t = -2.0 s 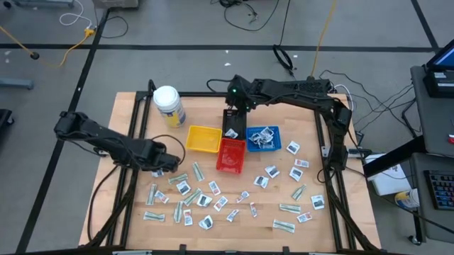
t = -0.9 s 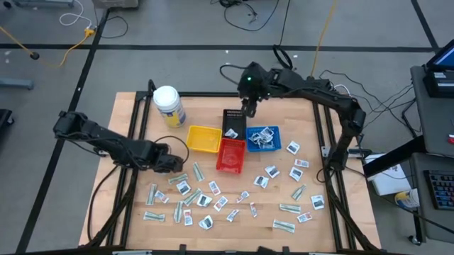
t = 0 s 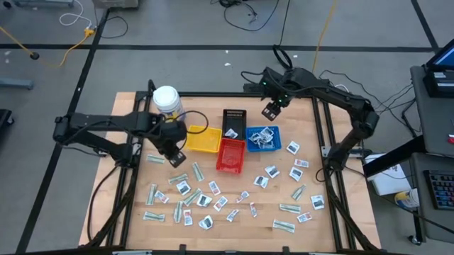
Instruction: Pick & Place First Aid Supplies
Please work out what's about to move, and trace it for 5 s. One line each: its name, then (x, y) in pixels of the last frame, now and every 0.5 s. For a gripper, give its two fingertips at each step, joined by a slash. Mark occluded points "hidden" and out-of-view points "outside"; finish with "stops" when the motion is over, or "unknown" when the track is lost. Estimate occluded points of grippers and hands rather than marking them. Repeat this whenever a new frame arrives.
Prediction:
robot's left gripper: (179, 156)/(179, 156) (196, 138)/(196, 138) (222, 124)/(222, 124) (233, 124)/(233, 124) (234, 122)/(237, 128) (224, 119)/(229, 128) (192, 133)/(198, 143) (163, 149)/(169, 158) stops
robot's right gripper: (273, 109)/(278, 102) (281, 114)/(287, 108) (281, 114)/(287, 108) (281, 114)/(287, 108) (282, 115)/(289, 109) (288, 124)/(295, 119) (293, 130)/(301, 125) (293, 141)/(302, 134) (288, 149)/(297, 143) (292, 150)/(297, 147) (299, 146)/(300, 145)

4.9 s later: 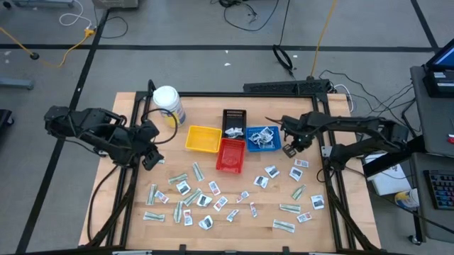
robot's left gripper: (159, 148)/(166, 157) (160, 148)/(166, 157) (161, 149)/(167, 158) (161, 149)/(167, 158) (162, 148)/(167, 157) (162, 148)/(167, 157) (164, 149)/(169, 159) (166, 155)/(170, 163) (169, 155)/(174, 162) stops
robot's right gripper: (300, 148)/(300, 147) (291, 135)/(291, 135) (265, 125)/(265, 125) (242, 120)/(242, 120) (234, 126)/(235, 126) (231, 129)/(236, 122) (243, 126)/(252, 122) (253, 145)/(262, 139) (286, 156)/(295, 153) (294, 165)/(304, 162) (289, 173)/(298, 171)

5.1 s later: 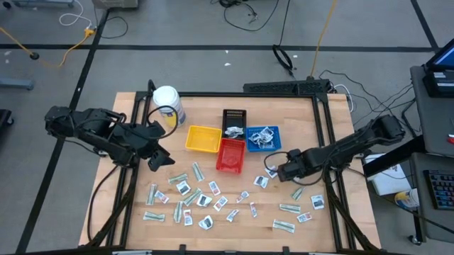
white square packet: (296, 174) (296, 176) (294, 178) (289, 168) (268, 153) (244, 133) (237, 131) (231, 129) (231, 127) stops
robot's left gripper: (172, 154)/(177, 162) (171, 156)/(176, 163) (167, 137)/(170, 147) (165, 133)/(163, 144) (175, 153)/(170, 164) (179, 162)/(174, 172) stops
robot's right gripper: (289, 175)/(298, 172) (294, 175)/(295, 175) (291, 178)/(291, 178) (286, 165)/(286, 165) (266, 151)/(266, 151) (240, 129)/(240, 129) (237, 119)/(237, 119) (232, 126)/(232, 126) (231, 126)/(235, 123) (235, 121)/(242, 115) (244, 134)/(253, 127)

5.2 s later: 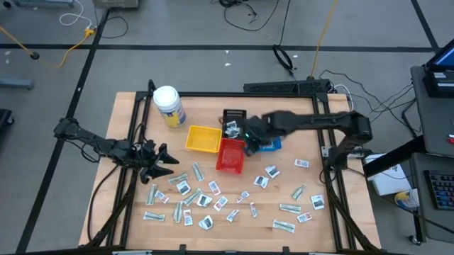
robot's right gripper: (252, 144)/(260, 138) (273, 165)/(281, 159) (270, 168)/(278, 163) (269, 173)/(275, 168) (274, 171)/(275, 171) (279, 171)/(279, 170) (275, 164)/(275, 163) (259, 145)/(259, 144) (246, 129)/(246, 129) (239, 131)/(239, 130) (236, 131)/(238, 128)

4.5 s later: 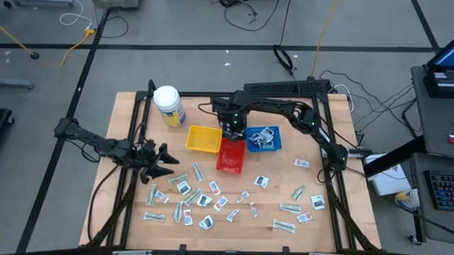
robot's right gripper: (239, 131)/(239, 130) (236, 131)/(238, 128) (236, 133)/(239, 126) (234, 126)/(240, 122) (240, 121)/(245, 116) (239, 121)/(243, 116) (246, 123)/(249, 118) (239, 125)/(244, 122) (242, 126)/(247, 124) (242, 147)/(248, 144) (259, 169)/(265, 166)

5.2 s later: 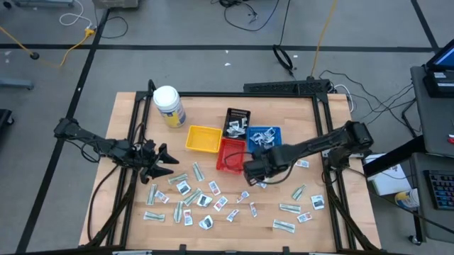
white square packet: (261, 181) hidden hidden hidden (262, 182) hidden (260, 166) hidden (239, 129) stops
robot's right gripper: (260, 173)/(266, 170) (264, 179)/(270, 176) (263, 179)/(266, 177) (261, 180)/(262, 180) (267, 178)/(267, 178) (267, 171)/(267, 171) (259, 155)/(259, 155) (254, 132)/(254, 132) (244, 122)/(244, 122) (238, 126)/(241, 123) (238, 122)/(244, 118)

